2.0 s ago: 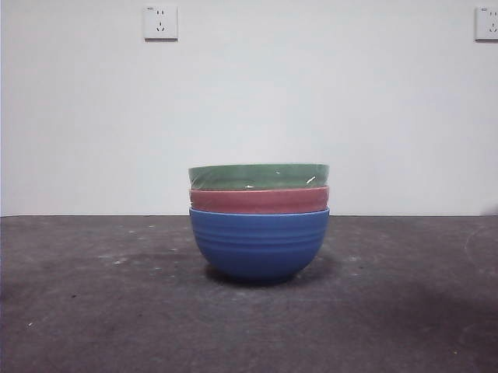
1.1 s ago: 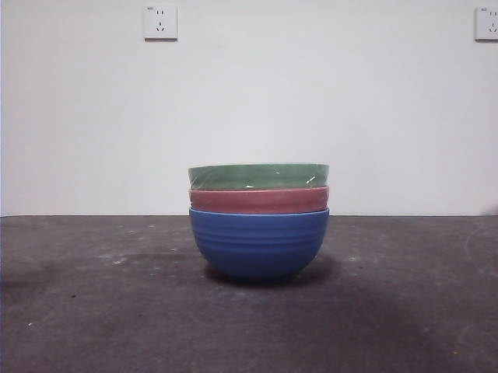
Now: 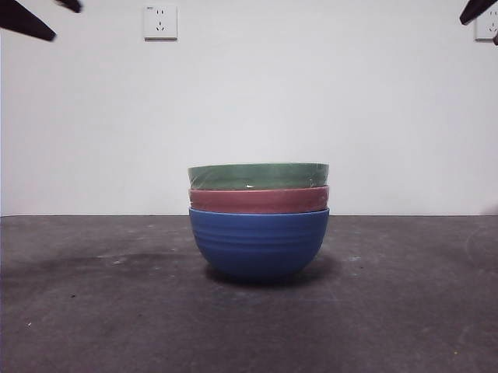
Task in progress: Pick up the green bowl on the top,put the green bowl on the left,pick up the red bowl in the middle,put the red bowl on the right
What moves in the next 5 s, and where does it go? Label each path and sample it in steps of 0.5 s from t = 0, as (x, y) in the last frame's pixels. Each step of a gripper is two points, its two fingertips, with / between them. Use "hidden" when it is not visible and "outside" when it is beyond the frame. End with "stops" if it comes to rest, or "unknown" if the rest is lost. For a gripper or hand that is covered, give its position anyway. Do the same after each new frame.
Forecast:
green bowl: (258, 201) (258, 201) (258, 201) (256, 200) (239, 167) (204, 96) (68, 116) (78, 235) (88, 241) stops
left gripper: (54, 37)/(80, 9) (172, 47)/(192, 2) (221, 122)/(248, 109) (245, 172)/(258, 169) (243, 142)/(248, 146) (224, 69)/(229, 72) (94, 81)/(99, 84) (110, 210)/(116, 213) (91, 180)/(125, 179) outside outside
right gripper: (462, 23)/(495, 43) (457, 21)/(496, 45) (458, 23)/(496, 47) (459, 23)/(496, 47) (459, 23)/(496, 47) (459, 23)/(496, 47) (459, 23)/(496, 47) (457, 22)/(496, 47) (424, 9)/(459, 39) (278, 63)/(311, 86) (217, 166)/(244, 170)

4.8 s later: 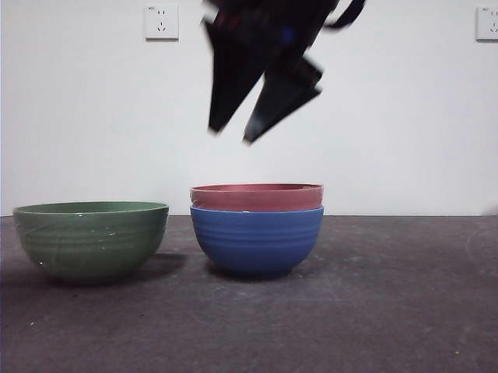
red bowl: (256, 220) (256, 220) (263, 218) (330, 103) (407, 164) (426, 226) (418, 249) stops
right gripper: (213, 131)/(247, 141) (222, 207)/(239, 204) (222, 197)/(229, 195) (284, 78)/(291, 75) (353, 135)/(360, 132) (360, 203)/(375, 199) (351, 86)/(378, 87) outside outside outside outside

